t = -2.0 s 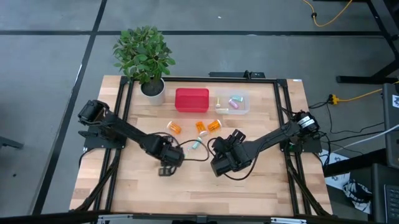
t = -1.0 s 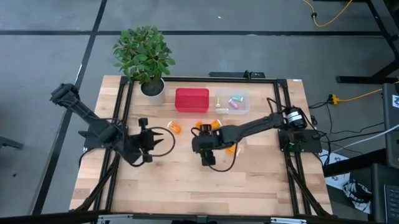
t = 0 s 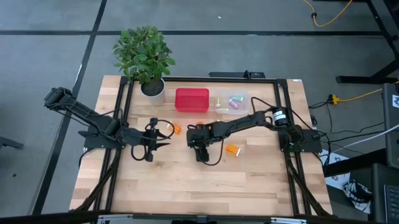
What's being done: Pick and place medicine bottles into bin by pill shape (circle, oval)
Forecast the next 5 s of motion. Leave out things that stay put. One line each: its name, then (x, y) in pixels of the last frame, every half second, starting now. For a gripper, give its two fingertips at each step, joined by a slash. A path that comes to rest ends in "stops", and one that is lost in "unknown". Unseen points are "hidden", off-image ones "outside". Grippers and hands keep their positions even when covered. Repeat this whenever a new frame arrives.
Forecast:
robot's right gripper: (196, 151)/(196, 143) (196, 147)/(197, 142) (196, 145)/(197, 141) (198, 148)/(199, 140) (202, 147)/(203, 141) (203, 139)/(204, 136) (226, 108)/(229, 105) (234, 99)/(239, 96) (233, 119)/(238, 113) (233, 151)/(237, 143) (238, 148)/(241, 140)

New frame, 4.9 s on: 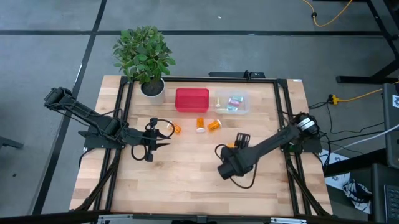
orange pill bottle: (233, 150) (233, 150) (233, 150) (233, 150) (233, 150) (233, 150) (232, 150) (232, 150) (232, 150) (227, 143) (206, 109)
robot's right gripper: (237, 154)/(239, 146) (239, 130)/(244, 121) (247, 117)/(252, 110) (245, 149)/(251, 144) (229, 153)/(232, 146) (228, 151)/(232, 145) (230, 152)/(233, 145) (231, 153)/(233, 146) (231, 153)/(233, 145) (225, 145)/(227, 138) (201, 108)/(206, 103)

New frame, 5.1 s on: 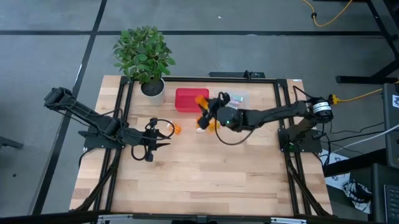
robot's right gripper: (199, 104)/(204, 99) (195, 99)/(202, 94) (186, 111)/(191, 104) (192, 124)/(197, 117) (203, 136)/(206, 128) (210, 135)/(209, 125) (212, 132)/(211, 123) (214, 135)/(213, 126) (216, 133)/(215, 124) (214, 131)/(214, 122) (223, 132)/(222, 123)

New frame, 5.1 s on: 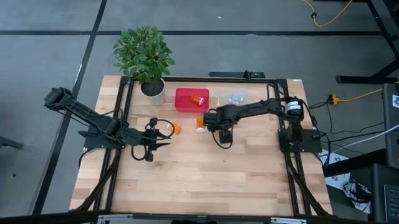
robot's right gripper: (223, 132)/(222, 123) (220, 133)/(220, 124) (214, 129)/(215, 122) (193, 108)/(195, 101) (192, 100)/(196, 92) (191, 102)/(196, 93) (192, 120)/(199, 113) (196, 124)/(205, 119) (195, 127)/(203, 122) stops

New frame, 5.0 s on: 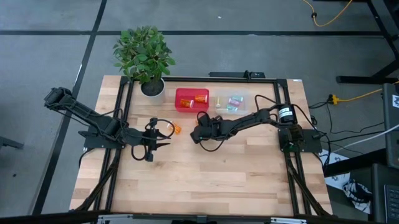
orange pill bottle: (200, 125) (199, 126) (186, 118) (185, 103) (184, 102) (184, 100) hidden (191, 95) stops
robot's right gripper: (197, 128)/(205, 123) (198, 129)/(204, 124) (185, 122)/(191, 115) (185, 107)/(191, 101) (183, 103)/(190, 97) (181, 102)/(187, 96) (179, 108)/(188, 100) (178, 132)/(183, 122) (177, 141)/(182, 131) (177, 141)/(182, 132) (172, 137)/(177, 127)

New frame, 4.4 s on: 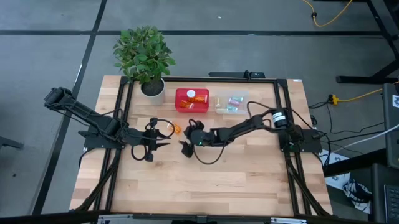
orange pill bottle: (174, 128) (172, 126) (171, 125) (169, 125) (168, 126) (168, 127) (168, 126) (168, 126) (167, 126) (168, 119) (182, 104)
robot's right gripper: (179, 141)/(184, 132) (172, 138)/(177, 129) (172, 132)/(177, 123) (170, 143)/(173, 133) (167, 139)/(171, 129) (167, 131)/(171, 121) (169, 130)/(173, 120) (169, 130)/(174, 120) (169, 130)/(172, 123) (169, 125)/(173, 119) (183, 110)/(188, 105)

